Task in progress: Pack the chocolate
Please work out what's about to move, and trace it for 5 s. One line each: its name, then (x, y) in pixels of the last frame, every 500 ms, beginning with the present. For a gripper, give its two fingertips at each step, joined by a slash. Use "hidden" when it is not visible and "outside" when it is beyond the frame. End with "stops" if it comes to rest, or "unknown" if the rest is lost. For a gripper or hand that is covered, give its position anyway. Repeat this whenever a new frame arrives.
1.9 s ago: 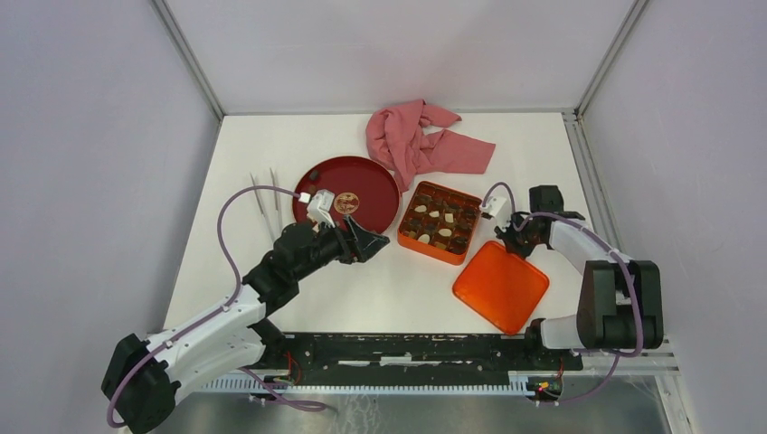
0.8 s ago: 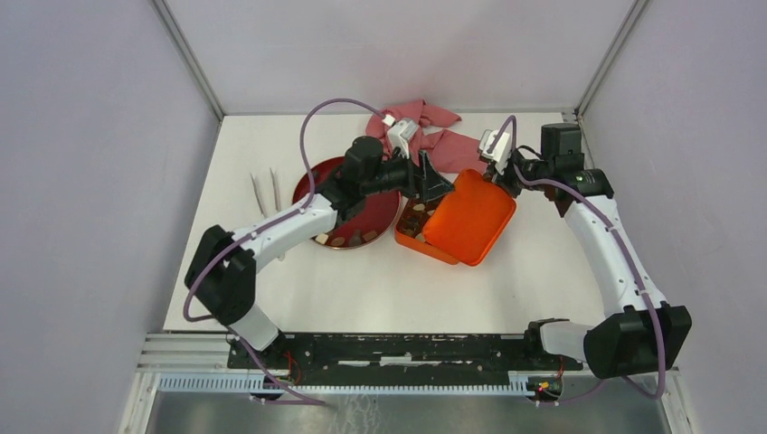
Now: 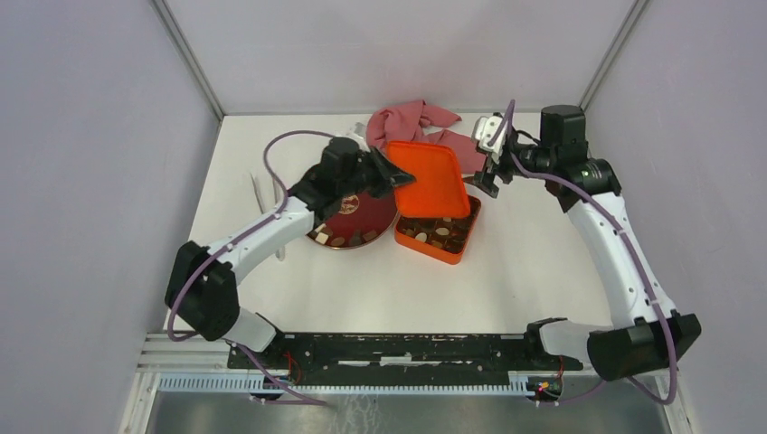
orange square lid: (428, 180) (419, 159) (433, 150) (452, 135) (433, 201) (432, 214) (455, 196) (485, 176) (479, 186) (474, 196) (473, 185)
robot's left gripper: (414, 180)/(415, 179) (408, 160)/(409, 158) (407, 166)/(408, 157) (347, 177)/(365, 161) (351, 198)/(371, 200) (370, 200)/(381, 198) (379, 198)/(388, 195) (394, 211)/(394, 211) (404, 227)/(404, 227) (395, 233)/(398, 234) (387, 220)/(404, 223)
robot's right gripper: (462, 178)/(473, 142) (414, 199)/(418, 162) (427, 175)/(427, 175) (484, 154)/(484, 154) (458, 197)/(458, 197) (457, 208)/(457, 208) (485, 192)/(485, 192) (511, 181)/(511, 181) (504, 192)/(504, 192) (498, 192)/(498, 192) (483, 203)/(483, 203)

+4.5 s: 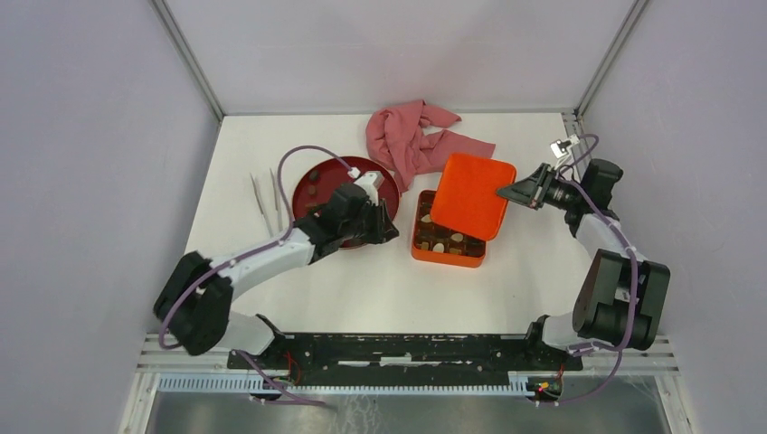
orange square lid: (473, 197) (473, 184) (473, 171) (466, 167) (446, 177) (433, 184) (437, 189) (448, 194) (461, 194) (455, 212) (450, 219)
robot's left gripper: (393, 232)/(398, 232) (388, 220)/(405, 223) (390, 206)/(401, 210) (388, 172)/(398, 185) (390, 172)/(395, 190) (404, 179)/(402, 184) (406, 185)/(405, 185) (418, 192)/(418, 192) (390, 185)/(403, 185) (368, 213)/(387, 211) (391, 229)/(405, 227)
robot's right gripper: (497, 191)/(497, 191) (483, 203)/(483, 203) (491, 184)/(491, 184) (496, 160)/(497, 160) (471, 176)/(471, 176) (464, 181)/(464, 181) (459, 195)/(465, 179) (458, 203)/(461, 199) (474, 201)/(474, 201) (466, 221)/(467, 220) (461, 223)/(462, 223)

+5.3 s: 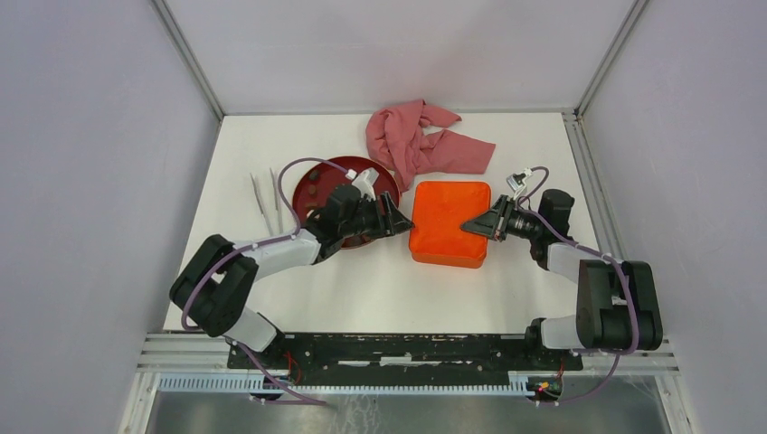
robot's left gripper: (400, 227)/(413, 225) (409, 230)/(419, 229) (413, 231)/(422, 230) (415, 230)/(424, 229) (417, 228)/(426, 227) (418, 229)/(427, 228) (418, 229)/(427, 228) (410, 211)/(426, 211) (407, 219)/(422, 219) (408, 232)/(421, 231) (416, 232)/(428, 231)
robot's right gripper: (461, 225)/(462, 226) (461, 226)/(462, 227) (462, 228)/(463, 229) (463, 227)/(464, 228) (464, 225)/(466, 227) (469, 224)/(472, 226) (473, 222)/(477, 223) (473, 216)/(474, 217) (461, 220)/(461, 221) stops

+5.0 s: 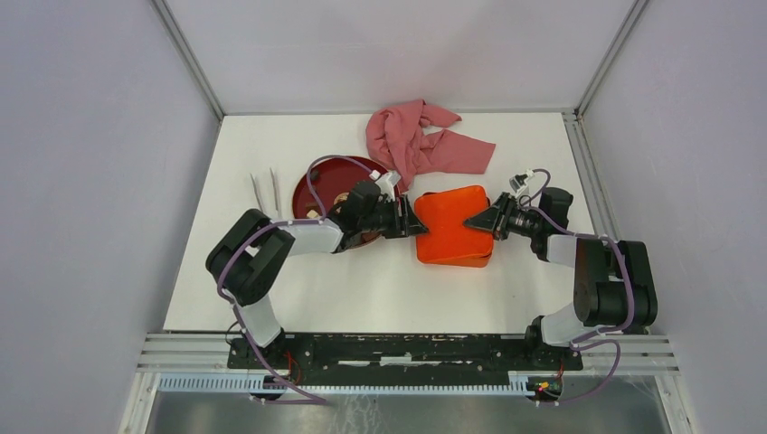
robot's left gripper: (417, 232)/(428, 231) (421, 226)/(433, 224) (422, 223)/(435, 222) (423, 220)/(436, 219) (424, 219)/(437, 218) (424, 219)/(437, 218) (423, 218)/(438, 217) (424, 218)/(438, 217) (424, 218)/(438, 216) (423, 211)/(443, 210) (420, 211)/(440, 211)
robot's right gripper: (463, 222)/(465, 225) (465, 220)/(469, 223) (470, 218)/(478, 219) (478, 218)/(488, 218) (492, 213)/(505, 211) (483, 236)/(492, 211) (460, 255)/(459, 224) stops

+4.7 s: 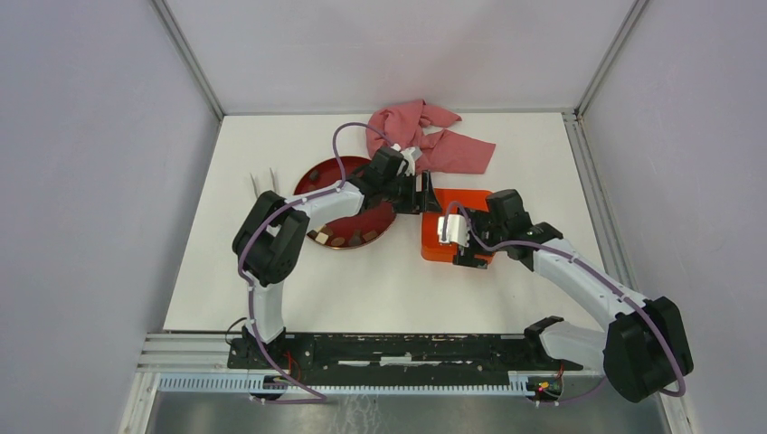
robot's right gripper: (461, 256)/(463, 226) (454, 253)/(456, 228) (454, 255)/(456, 238) (459, 255)/(460, 243) (466, 250)/(468, 237) (463, 250)/(466, 235) (474, 221)/(482, 208) (483, 216)/(500, 208) (482, 223)/(497, 220) (489, 224)/(495, 224) (489, 224)/(494, 224)

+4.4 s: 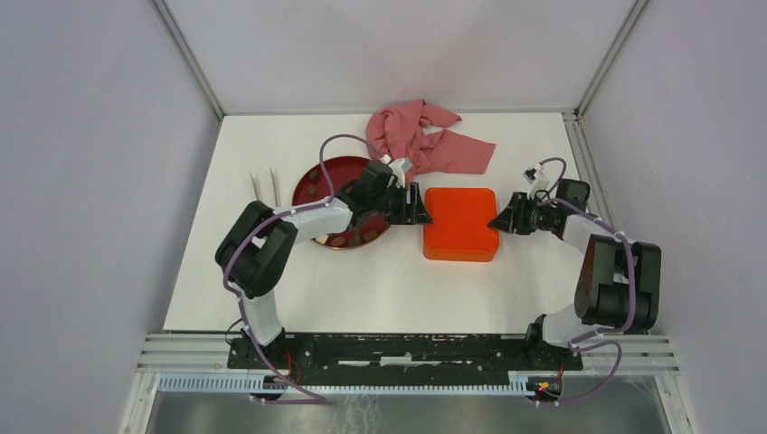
robot's left gripper: (416, 221)/(432, 221) (417, 219)/(431, 219) (423, 214)/(437, 214) (421, 219)/(435, 219) (421, 219)/(435, 219) (420, 219)/(436, 219) (419, 217)/(437, 217) (408, 203)/(417, 204) (415, 260)/(419, 261) (425, 271)/(428, 271) (428, 264)/(433, 264)
robot's right gripper: (489, 224)/(496, 223) (489, 224)/(494, 224) (487, 223)/(496, 222) (489, 225)/(500, 197) (466, 262)/(461, 228) (464, 248)/(463, 215) (463, 245)/(465, 212) (485, 178)/(491, 170) (495, 178)/(497, 177) (485, 184)/(487, 184) (480, 199)/(481, 198)

